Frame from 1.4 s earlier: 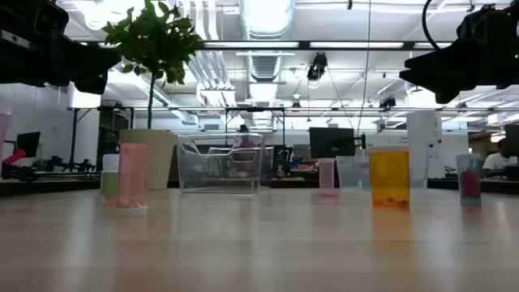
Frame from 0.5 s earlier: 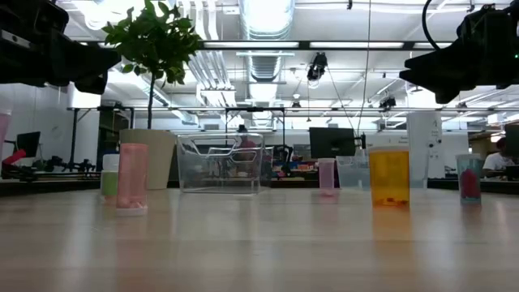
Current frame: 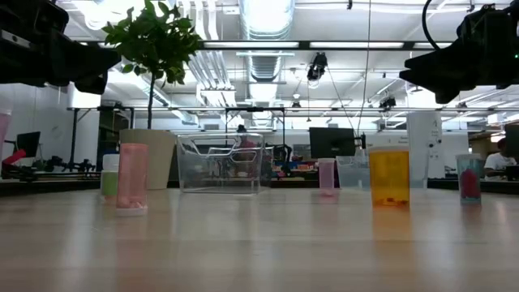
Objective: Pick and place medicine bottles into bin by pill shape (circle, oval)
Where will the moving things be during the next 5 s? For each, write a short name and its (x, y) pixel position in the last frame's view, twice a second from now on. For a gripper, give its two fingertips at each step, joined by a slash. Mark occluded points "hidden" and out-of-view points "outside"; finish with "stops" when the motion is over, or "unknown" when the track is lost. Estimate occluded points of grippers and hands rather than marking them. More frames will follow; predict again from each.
robot's left gripper: (118, 68)/(118, 68) (118, 68)/(118, 68) (118, 68)/(118, 68) (118, 68)/(118, 68) (119, 66)/(119, 66) outside outside outside outside outside outside
robot's right gripper: (402, 83)/(397, 91) (402, 83)/(397, 91) (402, 83)/(397, 91) (402, 83)/(397, 91) (402, 83)/(397, 91) (401, 72)/(397, 86) (398, 45)/(394, 61) (377, 16)/(375, 29) (348, 26)/(348, 35) (332, 48)/(332, 55) (334, 82)/(330, 85)

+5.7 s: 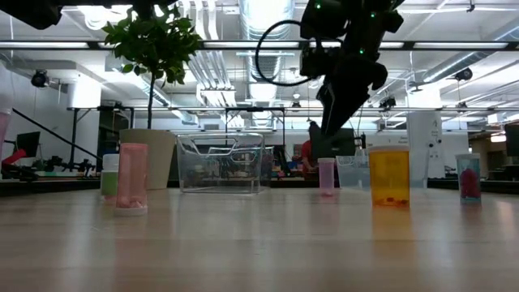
small pink pill bottle: (326, 177) (326, 177) (326, 177) (327, 168) (330, 127) (337, 141) (344, 155) (349, 166) (349, 171) stops
robot's right gripper: (328, 136)/(323, 139) (327, 158)/(321, 158) (327, 168)/(322, 167) (324, 161)/(321, 161) (330, 118)/(330, 118) (348, 131)/(349, 131) (348, 152)/(350, 152) (345, 158)/(347, 158) (347, 164)/(349, 163) (348, 152)/(351, 153) (349, 113)/(352, 115)

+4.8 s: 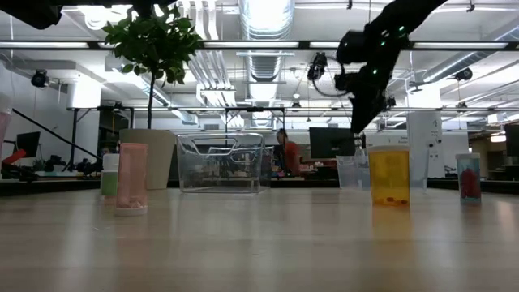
white bottle with green label: (112, 177) (112, 177) (112, 177) (112, 177) (112, 177) (112, 177) (112, 177) (112, 177) (112, 177) (130, 164) (194, 114)
robot's left gripper: outside outside outside outside (186, 63)/(186, 63) (116, 109)/(116, 109) (118, 128)/(132, 125) (102, 145)/(131, 144) (105, 160)/(127, 162) (112, 159)/(123, 160) (224, 60)/(230, 50)
robot's right gripper: (351, 129)/(355, 131) (348, 81)/(348, 85) (358, 51)/(355, 55) (365, 46)/(361, 50) (366, 50)/(362, 53) (367, 57)/(363, 60) stops

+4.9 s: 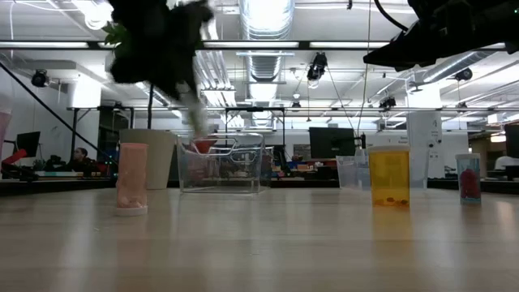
white bottle with green label: (194, 114) hidden hidden hidden (262, 45) (255, 88) (248, 126) (244, 144) (240, 164) (240, 173) (240, 173)
robot's left gripper: (190, 101)/(198, 95) outside outside outside (248, 39)/(254, 31) (245, 81)/(252, 78) (238, 115)/(245, 115) (235, 132)/(242, 132) (233, 153)/(240, 152) (232, 158)/(240, 158) (231, 158)/(242, 158)

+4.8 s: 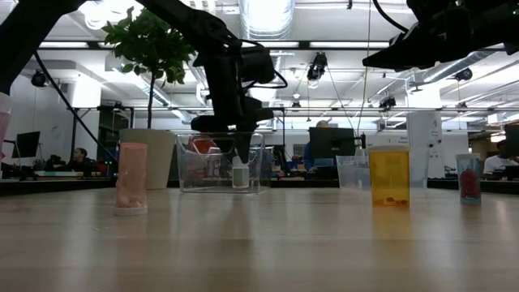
amber pill bottle: (389, 177) (389, 177) (389, 177) (389, 177) (389, 177) (389, 177) (389, 177) (389, 177) (386, 170) (371, 138) (341, 99)
robot's left gripper: (232, 158)/(241, 158) (229, 158)/(244, 158) (241, 108)/(254, 102) (261, 15)/outside outside outside outside outside outside outside (280, 29)/(279, 14)
robot's right gripper: (367, 62)/(363, 63) (367, 62)/(363, 63) (365, 57)/(361, 60) (368, 47)/(364, 53) (414, 81)/(406, 87) (422, 110)/(410, 116) (432, 156)/(405, 161) (408, 165)/(385, 169) (390, 184)/(376, 184) (370, 144)/(361, 147) (340, 101)/(332, 107)

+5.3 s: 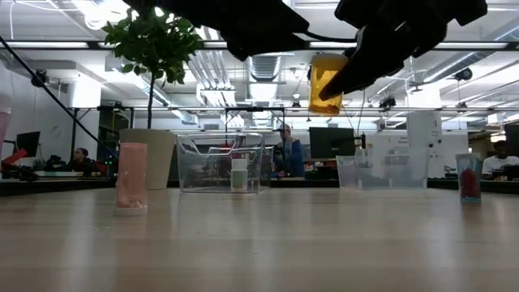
amber pill bottle: (328, 84) (324, 86) (324, 87) (324, 88) (321, 83) (304, 81) (268, 99) (245, 128) (245, 143) (245, 159) (244, 161)
robot's left gripper: (298, 43)/(300, 29) (315, 63)/(321, 50) (318, 68)/(325, 55) (318, 68)/(324, 58) (317, 63)/(323, 52) (303, 64)/(310, 56) (261, 84)/(271, 82) (237, 114)/(247, 112) (239, 129)/(250, 127) (239, 142)/(250, 141) (237, 143)/(249, 142)
robot's right gripper: (327, 92)/(321, 97) (325, 96)/(320, 101) (323, 95)/(319, 101) (323, 95)/(319, 101) (322, 91)/(317, 101) (322, 52)/(320, 65) (329, 38)/(329, 51) (325, 57)/(324, 67) stops

